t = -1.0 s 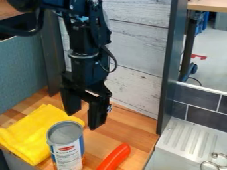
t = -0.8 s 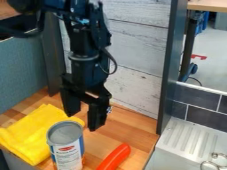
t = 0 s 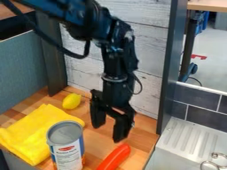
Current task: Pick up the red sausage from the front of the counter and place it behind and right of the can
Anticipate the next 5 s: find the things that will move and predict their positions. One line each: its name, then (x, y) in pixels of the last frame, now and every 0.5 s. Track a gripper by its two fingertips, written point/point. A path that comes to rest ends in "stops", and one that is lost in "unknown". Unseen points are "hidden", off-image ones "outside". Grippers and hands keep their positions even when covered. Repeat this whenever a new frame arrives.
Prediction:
red sausage: (112, 161) (112, 161) (112, 161) (110, 162) (112, 143) (112, 120) (100, 99) (87, 95) (89, 107) (92, 118) (93, 124)
black robot gripper: (99, 126)/(119, 141) (103, 145)/(122, 159) (102, 157)/(121, 169) (104, 161)/(118, 169) (109, 139)/(124, 148) (111, 114)/(127, 122) (98, 96)/(112, 101) (84, 93)/(98, 97) (85, 104)/(98, 108) (89, 116)/(101, 119) (88, 123)/(101, 126)

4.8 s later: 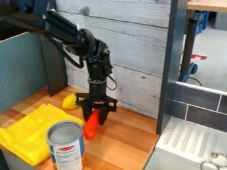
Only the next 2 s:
red sausage: (92, 124) (94, 126) (95, 128) stops
black robot gripper: (88, 121)/(101, 125) (89, 124)/(102, 128) (89, 128)/(103, 130) (88, 122)/(106, 125) (86, 109)/(109, 113)

